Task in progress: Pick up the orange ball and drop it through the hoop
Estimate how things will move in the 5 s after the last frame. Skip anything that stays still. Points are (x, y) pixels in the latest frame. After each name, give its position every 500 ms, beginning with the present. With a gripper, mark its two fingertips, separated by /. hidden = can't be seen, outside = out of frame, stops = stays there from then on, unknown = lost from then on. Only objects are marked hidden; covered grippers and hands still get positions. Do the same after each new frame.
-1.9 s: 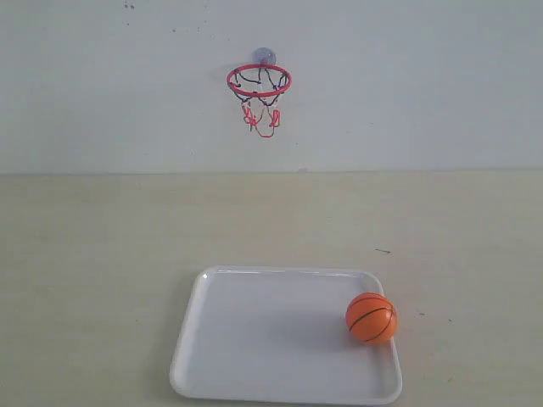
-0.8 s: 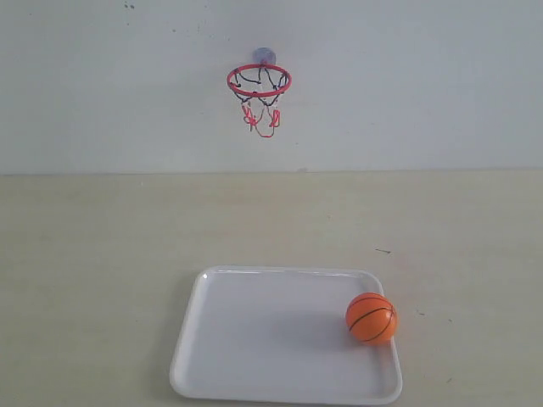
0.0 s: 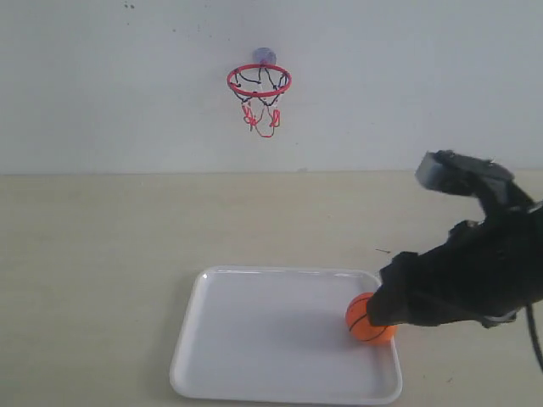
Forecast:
small orange basketball: (371, 318) (371, 318) (371, 318) (371, 318) (373, 316) (374, 301) (348, 111) (288, 55) (273, 50) (272, 44) (274, 36)
robot's right gripper: (379, 316)/(432, 314) (331, 307)/(388, 301) (349, 316)/(404, 305) (354, 323)/(396, 315) (345, 323)/(399, 315) (350, 321)/(392, 315) (320, 110)/(365, 106) (264, 56)/(303, 58) (251, 48)/(288, 51) (253, 42)/(289, 44) (255, 34)/(291, 40)

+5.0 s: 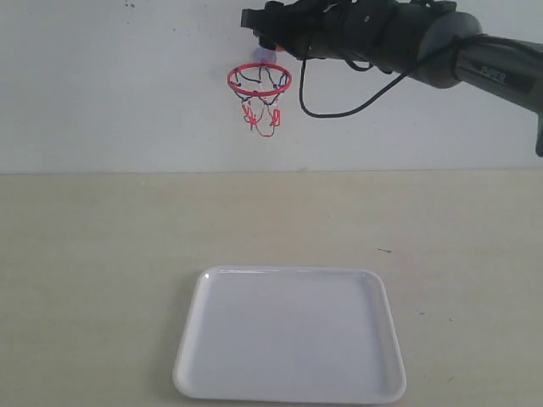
small orange basketball: (274, 36) (274, 38) (274, 39) (266, 133) (301, 159) (307, 167) (313, 176) (319, 185) (294, 195) (296, 204) (309, 208)
robot's right gripper: (256, 32)/(291, 38) (257, 33)/(293, 40) (255, 32)/(295, 40) (251, 28)/(300, 38) (241, 26)/(292, 32) (280, 95)/(288, 96) (353, 182)/(353, 182) (437, 296)/(438, 296) (438, 291)/(438, 291) (519, 330)/(519, 330) outside

